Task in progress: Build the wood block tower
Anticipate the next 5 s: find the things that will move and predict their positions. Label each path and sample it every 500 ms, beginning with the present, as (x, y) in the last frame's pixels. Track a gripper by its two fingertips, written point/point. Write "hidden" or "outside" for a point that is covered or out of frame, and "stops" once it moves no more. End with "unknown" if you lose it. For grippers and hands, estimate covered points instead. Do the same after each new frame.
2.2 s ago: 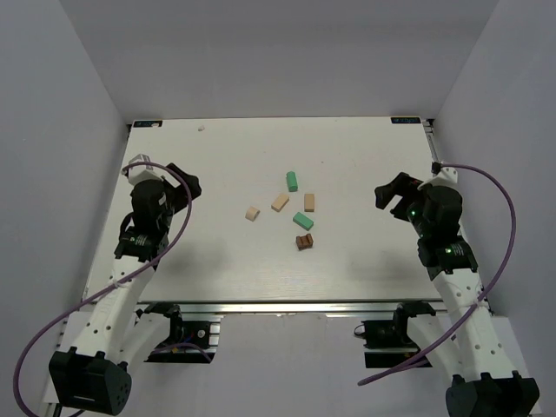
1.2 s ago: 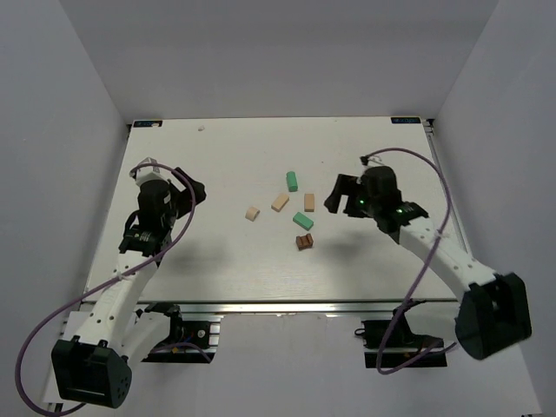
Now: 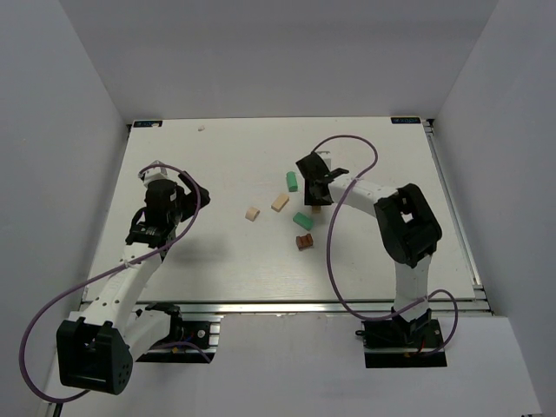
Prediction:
tan rectangular wood block: (315, 204) (346, 198) (355, 199) stops
left gripper: (192, 213)/(208, 201) (192, 213)/(209, 201) (195, 212)/(213, 200) (214, 207)/(233, 198) (258, 207)/(278, 209) (274, 206)/(290, 210) (292, 198)/(304, 200) (329, 191)/(340, 191) (332, 199)/(344, 199) (334, 200)/(345, 200) (334, 204)/(346, 204)
right gripper: (308, 204)/(321, 204) (339, 198)/(351, 198) (345, 199)/(361, 199) (340, 194)/(363, 196) (347, 211)/(366, 215) (351, 222)/(369, 226) (355, 225)/(373, 230) (362, 226)/(379, 233) (368, 224)/(383, 232) stops

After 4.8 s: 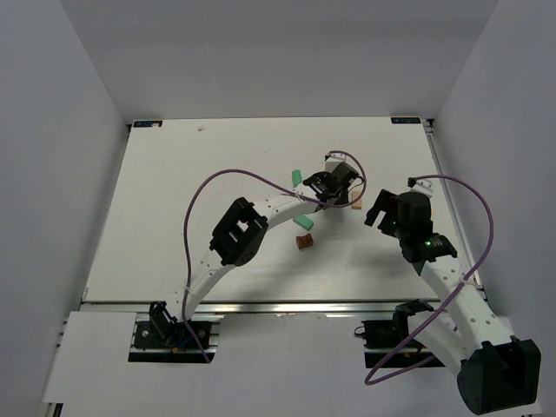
left gripper: (334, 204)/(346, 204) (334, 204)/(346, 204) (334, 208)/(347, 208) (334, 208)/(349, 208) (334, 208)/(351, 208) (334, 208)/(351, 208) (334, 206)/(351, 206) (325, 201)/(347, 200) (249, 216)/(269, 211) (207, 225)/(226, 216) (206, 227)/(225, 217)
right gripper: (368, 224)/(384, 233) (367, 226)/(383, 234) (367, 226)/(383, 234) (367, 226)/(383, 234) (367, 226)/(383, 234) (367, 226)/(383, 234) (367, 226)/(383, 234) (362, 226)/(377, 232) (323, 223)/(340, 218) (307, 229)/(317, 215) (304, 228)/(309, 216)

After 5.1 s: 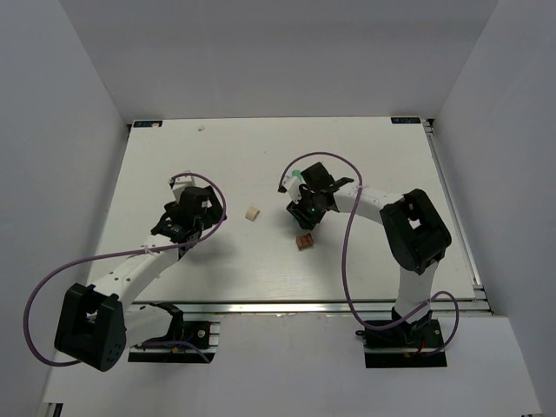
green rectangular block: hidden (301, 210) (343, 178) (346, 190) (347, 194) stops
left gripper: (206, 227)/(225, 217) (207, 228)/(225, 219) (207, 227)/(226, 219) (209, 229)/(228, 222) (210, 230)/(230, 223) (213, 232)/(232, 226) stops
right gripper: (304, 228)/(308, 216) (303, 216)/(307, 205) (345, 183)/(348, 173) (347, 195)/(350, 185) (349, 200)/(351, 189) (349, 202)/(352, 191) (350, 202)/(352, 191) stops

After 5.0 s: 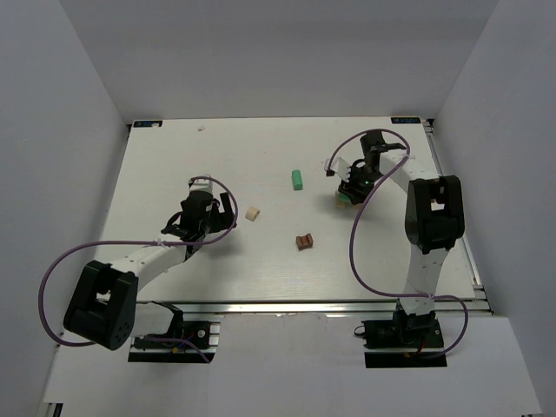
green cylinder block: (297, 180) (297, 180) (297, 180) (297, 180) (297, 180) (297, 180) hidden (287, 203) (278, 210) (277, 204) (278, 209)
left gripper: (216, 232)/(235, 226) (217, 232)/(236, 226) (218, 232)/(237, 227) (217, 232)/(236, 226) (209, 228)/(228, 220) (205, 228)/(223, 219) (214, 220)/(231, 210) (245, 207)/(258, 195) (274, 211)/(280, 202) (278, 211)/(282, 204) (274, 209)/(278, 202)
right gripper: (354, 203)/(354, 191) (354, 203)/(354, 191) (354, 202)/(354, 189) (358, 195)/(350, 182) (314, 186)/(299, 171) (289, 183)/(308, 177) (292, 189)/(303, 186) (288, 211)/(294, 202) (277, 218)/(285, 207) stops

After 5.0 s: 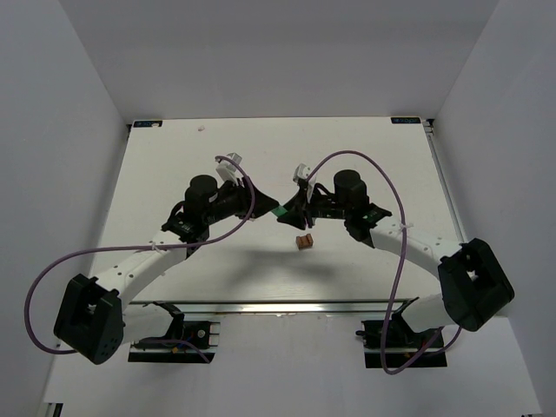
green cylinder block: (278, 209) (279, 209) (285, 195) hidden (340, 181) (347, 184) (349, 187) stops
left gripper: (274, 209)/(278, 202) (275, 209)/(279, 202) (292, 190)/(298, 185) (319, 182)/(327, 181) (335, 184)/(344, 184) (342, 187)/(351, 188) (345, 190)/(355, 192) (345, 191)/(354, 193) stops
right gripper: (279, 220)/(287, 207) (280, 219)/(288, 205) (306, 218)/(322, 201) (366, 209)/(381, 212) (393, 207)/(406, 217) (397, 210)/(410, 220) (396, 212)/(409, 222) stops

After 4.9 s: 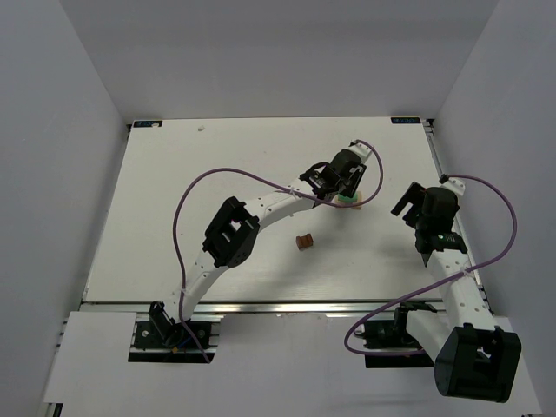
left gripper: (343, 195)/(353, 196) (343, 195)/(353, 196) (343, 195)/(353, 196) (343, 195)/(353, 196) (343, 195)/(353, 197) (341, 195)/(354, 198) (336, 195)/(358, 201) (338, 193)/(360, 199) (268, 185)/(290, 184) (229, 208)/(249, 203) (218, 217)/(237, 209)
right gripper: (394, 214)/(407, 223) (393, 214)/(406, 223) (392, 214)/(406, 223) (392, 214)/(406, 223) (393, 214)/(406, 223) (393, 213)/(406, 222) (393, 212)/(406, 222) (393, 213)/(406, 222) (385, 214)/(400, 222) (331, 225)/(350, 224) (304, 243)/(323, 236)

